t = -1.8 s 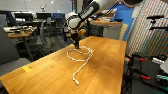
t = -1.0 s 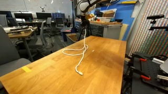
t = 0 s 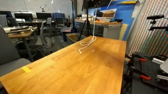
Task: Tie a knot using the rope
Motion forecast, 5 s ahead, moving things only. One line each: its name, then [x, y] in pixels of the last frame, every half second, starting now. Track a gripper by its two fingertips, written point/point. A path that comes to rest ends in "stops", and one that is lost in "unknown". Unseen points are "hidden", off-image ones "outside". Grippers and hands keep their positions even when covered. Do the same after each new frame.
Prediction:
white rope: [89, 37] [89, 41] [90, 41] [90, 42] stops
gripper: [97, 8]/[96, 8] [97, 22]/[97, 22] [101, 27]/[100, 27] [100, 25]/[98, 28] [90, 26]/[88, 30] [87, 25]/[85, 28] [86, 26]/[85, 30] [92, 24]/[93, 26] [100, 34]/[102, 35] [101, 38]/[104, 39] [91, 35]/[94, 38]

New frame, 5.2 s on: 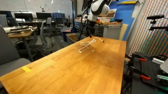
white rope: [90, 44] [90, 44] [90, 44] [90, 44] [89, 44] [89, 44] [88, 43] [84, 42] [72, 38] [69, 35] [67, 29]
gripper: [87, 35]/[91, 38] [84, 36]/[89, 39] [88, 41]/[93, 42] [85, 45]/[89, 47] [81, 46]/[84, 49] [82, 48]/[83, 49] [82, 47]/[83, 48] [73, 39]/[74, 39] [58, 16]/[59, 16] outside outside

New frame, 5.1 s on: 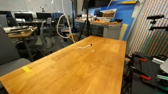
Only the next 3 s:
white rope: [67, 28] [72, 36] [74, 39] [75, 41] [78, 43] [83, 45] [87, 47]
gripper: outside outside outside outside [84, 13]/[84, 13] [99, 22]/[99, 22] [108, 26]/[109, 27]

